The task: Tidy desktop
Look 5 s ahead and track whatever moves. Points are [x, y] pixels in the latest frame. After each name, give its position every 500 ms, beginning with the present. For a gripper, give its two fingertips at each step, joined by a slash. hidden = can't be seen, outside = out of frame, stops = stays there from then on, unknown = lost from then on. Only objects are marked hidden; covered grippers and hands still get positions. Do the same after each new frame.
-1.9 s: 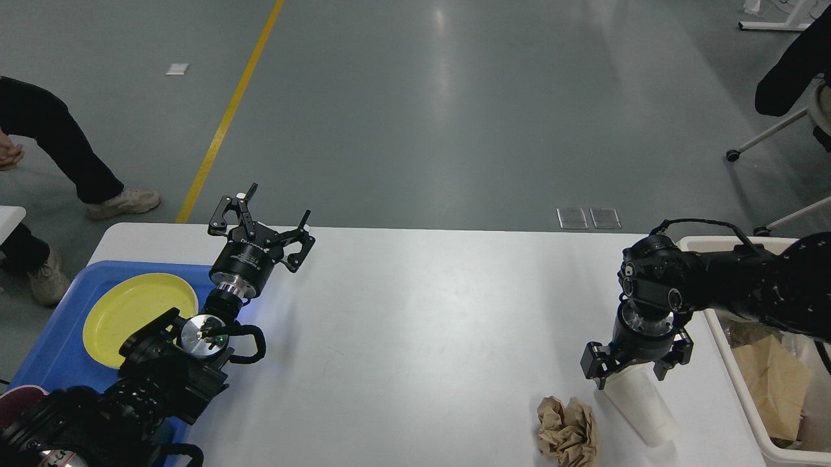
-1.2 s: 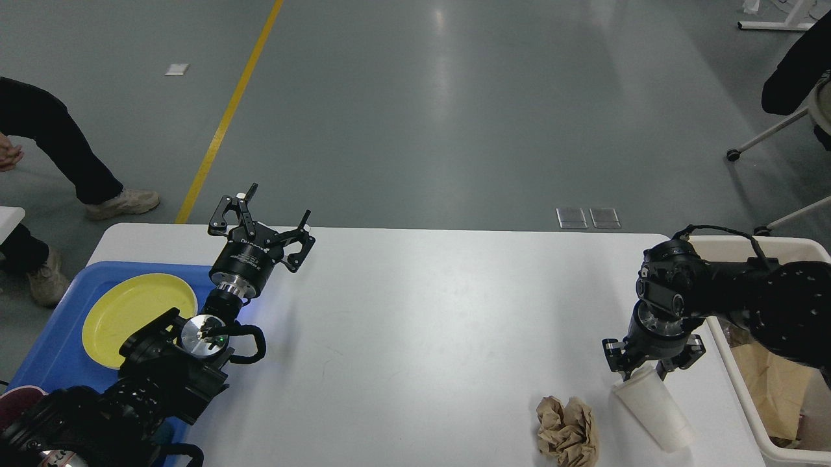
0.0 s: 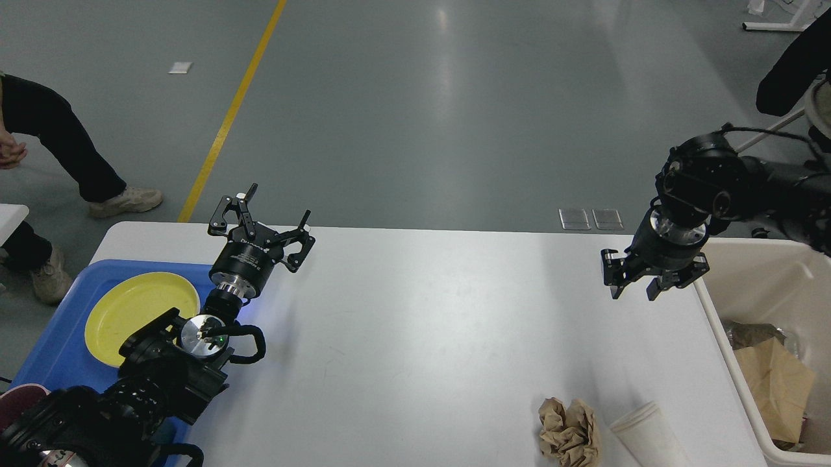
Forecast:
white paper cup: [653, 444] [653, 442] [659, 441] [658, 441] [658, 441] [660, 442] [675, 442] [652, 440] [654, 449] [673, 422] [783, 231]
robot's right gripper: [610, 295]/[668, 296] [667, 294]/[733, 291] [676, 392]/[741, 390] [658, 412]/[724, 416] [646, 427]/[711, 435] [623, 434]/[686, 446] [645, 434]/[707, 449] [617, 419]/[674, 443] [629, 442]/[651, 453] [667, 441]/[667, 441] [776, 236]/[776, 236]

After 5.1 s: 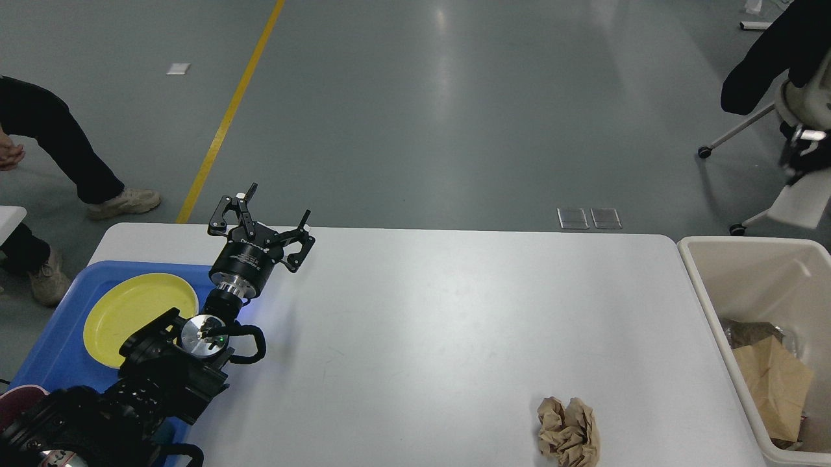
crumpled brown paper: [567, 433] [567, 433] [567, 433] [567, 433] [567, 433] [567, 433] [567, 433] [569, 437] [564, 443] [544, 450] [539, 450]
robot's right gripper: [813, 180]/[813, 180] outside [812, 316]/outside [773, 323]/outside [750, 311]/[814, 335] [671, 253]/[740, 259] [586, 355]/[650, 346] [536, 446]/[596, 442] [544, 434]/[601, 438] [546, 422]/[600, 432] [544, 425]/[601, 436]

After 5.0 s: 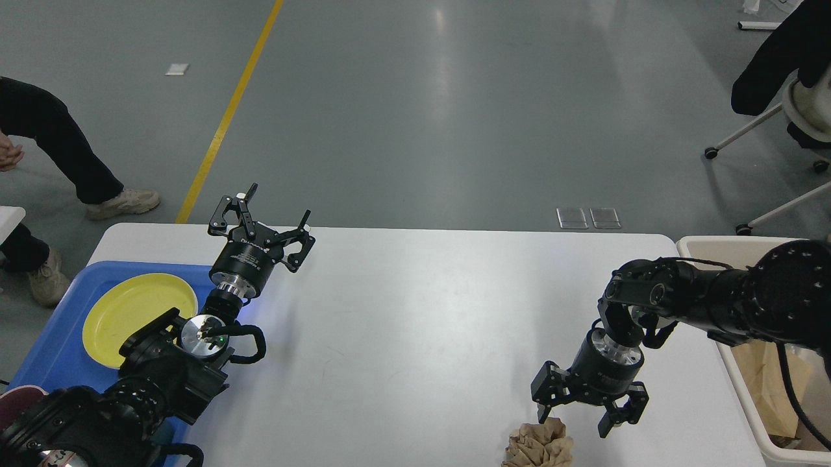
crumpled brown paper: [539, 450] [539, 451] [540, 453] [544, 455] [556, 462] stops
robot's right gripper: [544, 426]/[601, 437] [539, 429]/[597, 441] [550, 450]/[608, 464] outside [602, 463]/[602, 463] [570, 421]/[628, 440] [598, 272]/[653, 297] [686, 198]/[755, 215] [704, 280]/[776, 301] [709, 393]/[784, 420] outside

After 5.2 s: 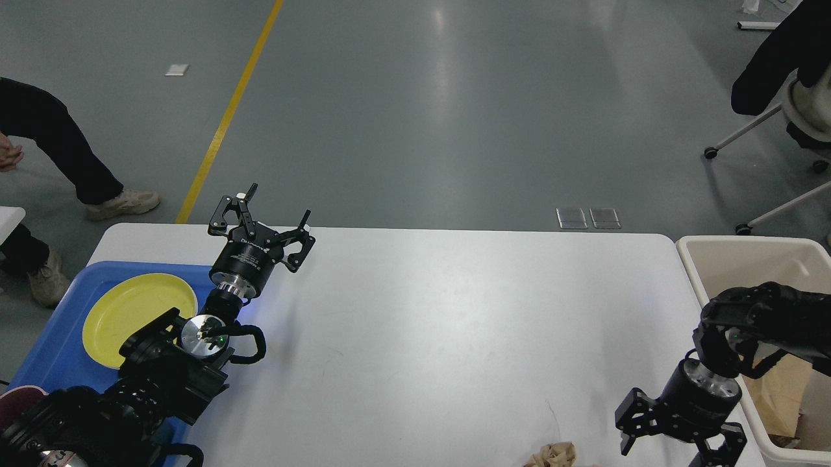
crumpled brown paper: [553, 461] [553, 461] [553, 461] [553, 461] [553, 461] [554, 461] [559, 462] [565, 464] [571, 464] [575, 465] [594, 451]
robot's right gripper: [626, 459]/outside [648, 460]/outside outside [608, 452]/outside outside outside outside outside outside stops

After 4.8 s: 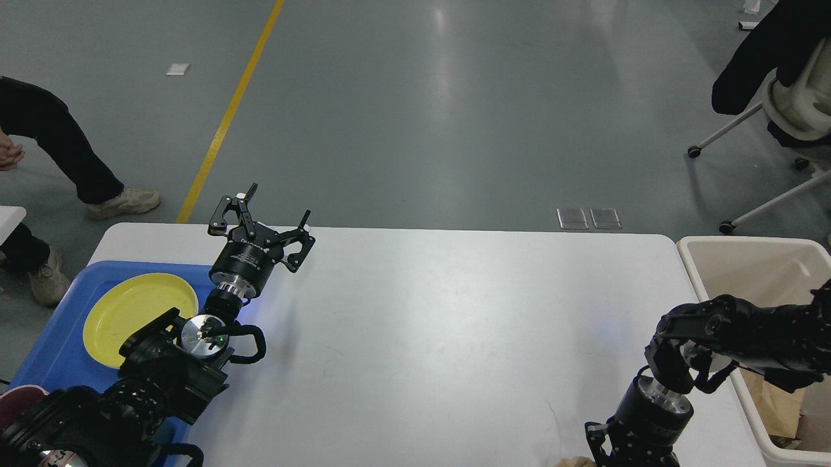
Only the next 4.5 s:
crumpled brown paper: [578, 466] [616, 431] [702, 344] [808, 246] hidden hidden [745, 345] hidden hidden hidden
robot's right gripper: outside [650, 423]/[650, 423] [724, 331]/[724, 331] outside outside outside [807, 268]/outside [763, 281]/outside [637, 150]/[653, 198] [639, 41]/[603, 97]

